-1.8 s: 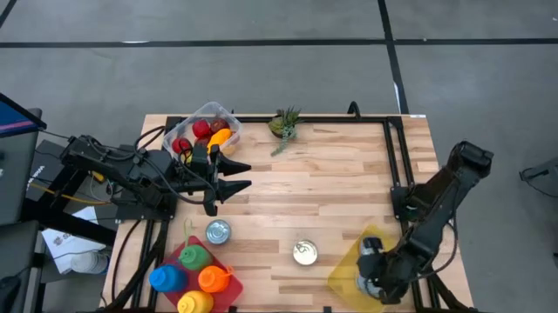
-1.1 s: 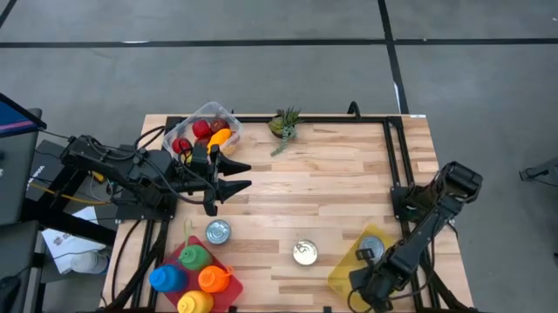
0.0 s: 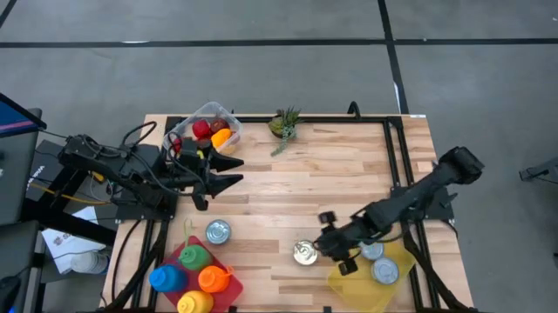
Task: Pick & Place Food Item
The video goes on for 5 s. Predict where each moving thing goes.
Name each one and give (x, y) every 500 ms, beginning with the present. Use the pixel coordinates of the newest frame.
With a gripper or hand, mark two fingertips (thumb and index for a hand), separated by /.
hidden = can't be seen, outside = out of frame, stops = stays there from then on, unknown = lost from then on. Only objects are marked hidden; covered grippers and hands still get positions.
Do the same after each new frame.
gold-topped tin can: (304, 253) (303, 244) (301, 236) (305, 238) (310, 242) (316, 247) (314, 244) (310, 225) (309, 216) (311, 217) (314, 223)
robot's right gripper: (323, 255)/(320, 246) (317, 265)/(311, 258) (310, 248)/(309, 247) (314, 234)/(314, 234) (320, 230)/(320, 230) (327, 257)/(324, 252) (320, 261)/(316, 254) (311, 231)/(309, 225) (309, 226)/(309, 225) (311, 227)/(311, 227) (316, 232)/(316, 232)

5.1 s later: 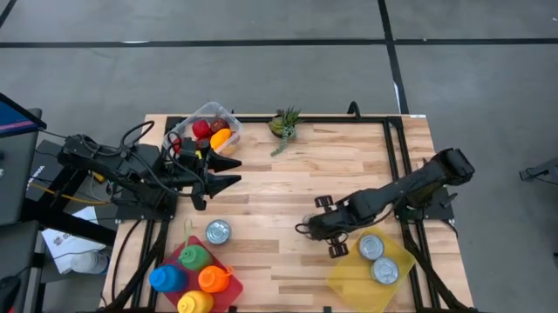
gold-topped tin can: (315, 224) (339, 248) (359, 270) (368, 283) (368, 293) stops
blue-silver tin can: (218, 231) (218, 231) (218, 231) (218, 231) (218, 231) (218, 231) (218, 232) (226, 234) (274, 223) (331, 202) (333, 200)
robot's left gripper: (242, 164)/(242, 177) (242, 164)/(242, 177) (242, 163)/(242, 176) (241, 159)/(242, 172) (241, 157)/(242, 169) (232, 183)/(236, 187) (212, 213)/(212, 213) (215, 222)/(215, 222) (287, 216)/(287, 216) (302, 189)/(302, 189) (208, 150)/(208, 150)
robot's right gripper: (318, 231)/(318, 231) (346, 252)/(346, 252) (368, 278)/(368, 278) (376, 294)/(376, 294) (380, 303)/(378, 300) (387, 299)/(381, 286) (378, 290)/(376, 282) (377, 288)/(375, 281) (377, 288)/(375, 280) (367, 261)/(366, 254) (338, 217)/(339, 205)

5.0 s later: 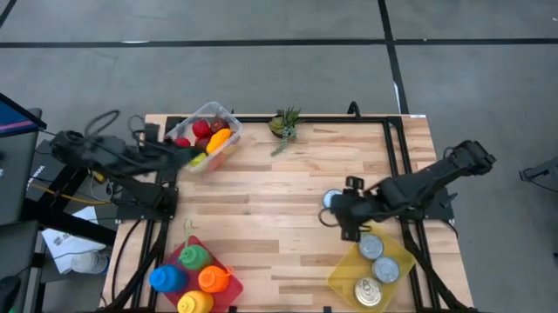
blue-silver tin can: (333, 200) (334, 200) hidden hidden hidden hidden hidden hidden (337, 201) (337, 202) (332, 212)
robot's left gripper: (208, 150)/(208, 150) (186, 172)/(186, 172) (210, 191)/(210, 191) (214, 179)/(214, 179) (223, 176)/(223, 176) (223, 176)/(223, 176) (207, 166)/(207, 166) (219, 179)/(219, 179) stops
robot's right gripper: (338, 217)/(339, 205) (330, 218)/(332, 206) (330, 214)/(331, 203) (330, 214)/(332, 202) (330, 213)/(332, 202) (328, 214)/(329, 204) (327, 211)/(329, 200) (328, 214)/(330, 203) (335, 214)/(336, 206) (338, 215)/(338, 214) (332, 220)/(332, 220)

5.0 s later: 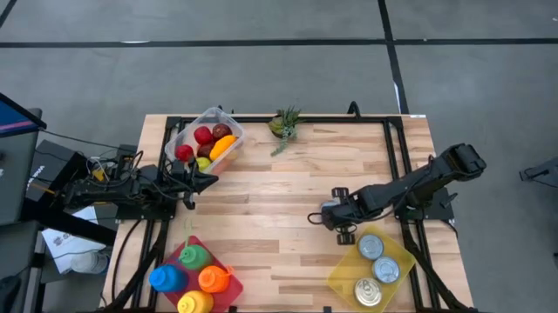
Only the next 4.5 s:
blue-silver tin can: (332, 212) (336, 245) (344, 256) (353, 268) (358, 271) stops
human hand: outside outside outside (3, 299)/(18, 298) (5, 293)/(20, 295) (7, 288)/(20, 293) stops
robot's right gripper: (332, 220)/(332, 220) (342, 252)/(342, 252) (377, 271)/(377, 271) (362, 280)/(362, 280) (362, 286)/(362, 284) (360, 253)/(358, 246) (360, 210)/(360, 210) (363, 192)/(363, 192) (353, 205)/(353, 205) (353, 204)/(353, 204)

